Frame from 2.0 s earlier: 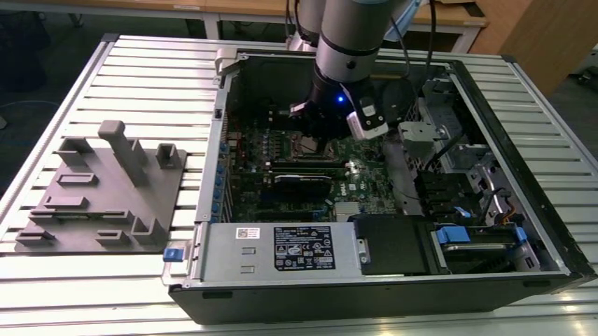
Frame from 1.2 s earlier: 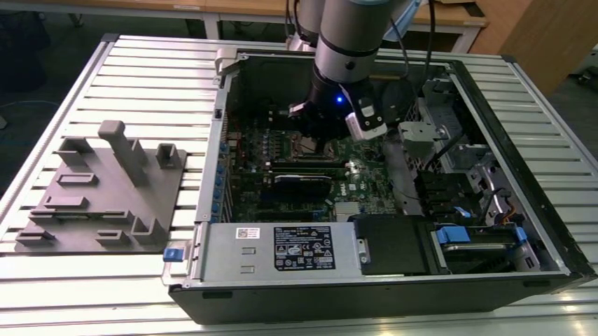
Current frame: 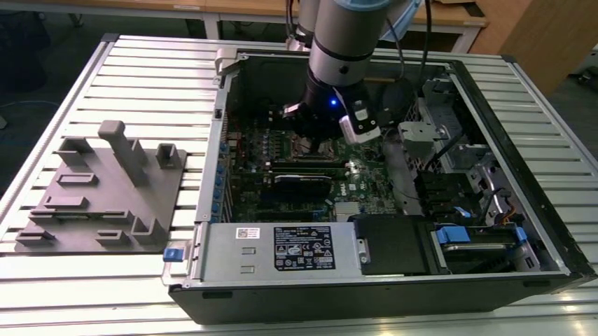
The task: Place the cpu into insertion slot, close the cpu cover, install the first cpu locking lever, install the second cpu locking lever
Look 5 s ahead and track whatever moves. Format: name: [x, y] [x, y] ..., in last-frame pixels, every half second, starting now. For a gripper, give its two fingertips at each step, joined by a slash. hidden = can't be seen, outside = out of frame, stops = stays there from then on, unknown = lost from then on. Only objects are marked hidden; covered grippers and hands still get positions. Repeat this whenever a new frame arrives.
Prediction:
gripper: [313, 155]/[313, 155] [307, 156]/[307, 156] [307, 159]/[307, 159] [305, 159]/[305, 159] [302, 160]/[302, 160] [299, 161]/[298, 161] [295, 162]/[295, 162] stops

